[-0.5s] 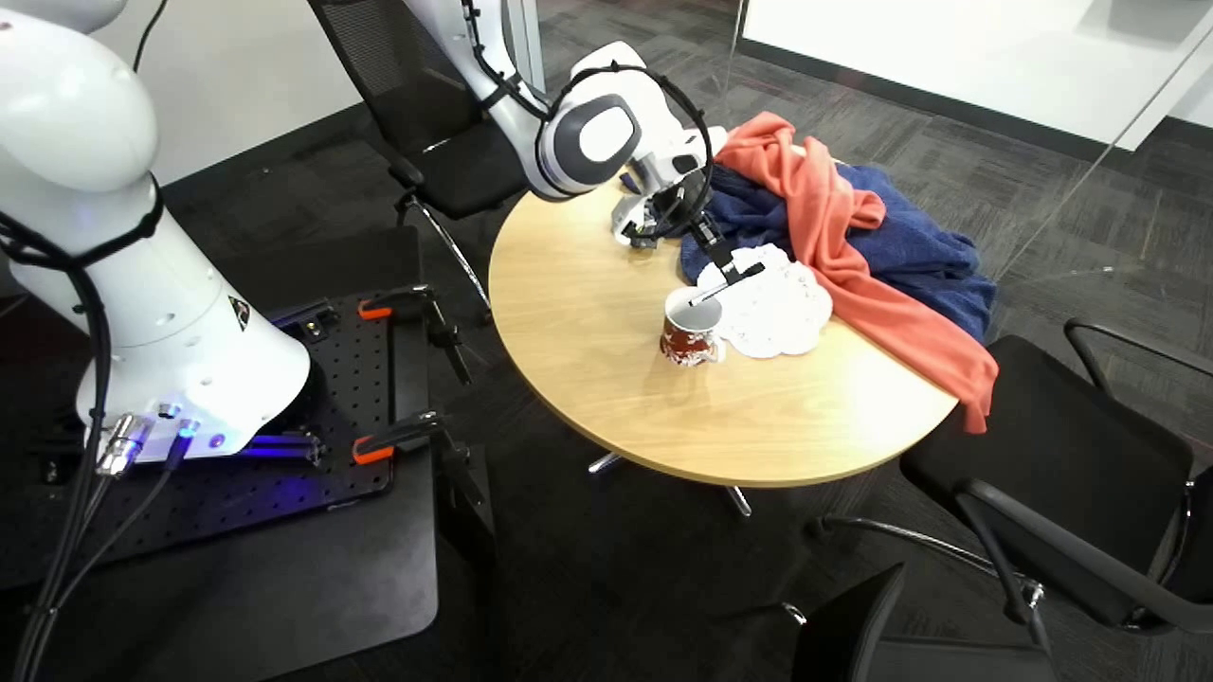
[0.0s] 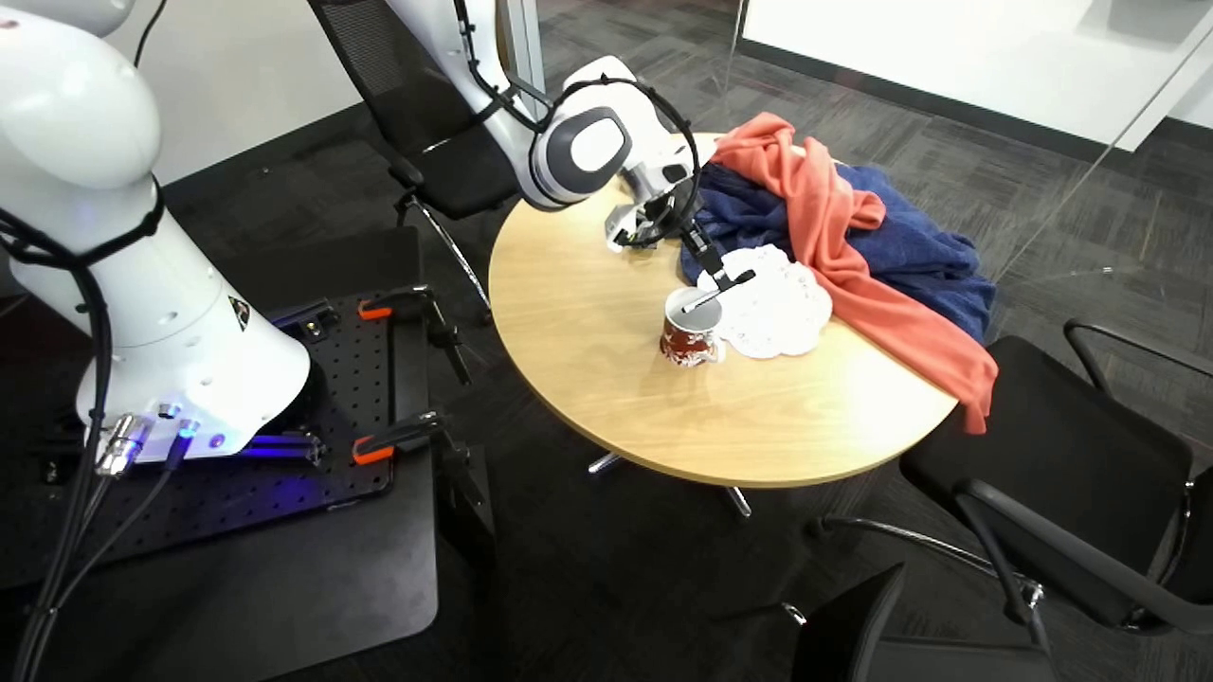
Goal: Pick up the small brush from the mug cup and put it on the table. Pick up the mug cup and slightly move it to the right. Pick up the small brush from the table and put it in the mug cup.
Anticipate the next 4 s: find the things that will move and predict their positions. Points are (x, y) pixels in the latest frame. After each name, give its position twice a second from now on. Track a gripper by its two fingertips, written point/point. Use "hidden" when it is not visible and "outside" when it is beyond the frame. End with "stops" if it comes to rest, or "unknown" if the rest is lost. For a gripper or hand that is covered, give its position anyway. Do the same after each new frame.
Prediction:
small white brush with black end: (718, 292) (710, 303) (702, 313) stops
gripper: (730, 285)/(728, 283) (726, 292)/(724, 290) (722, 298)/(721, 296) (719, 299)/(713, 291) (722, 281)/(710, 267) (734, 254)/(722, 242) (732, 240)/(711, 232) (728, 227)/(698, 218) (713, 224)/(680, 212)

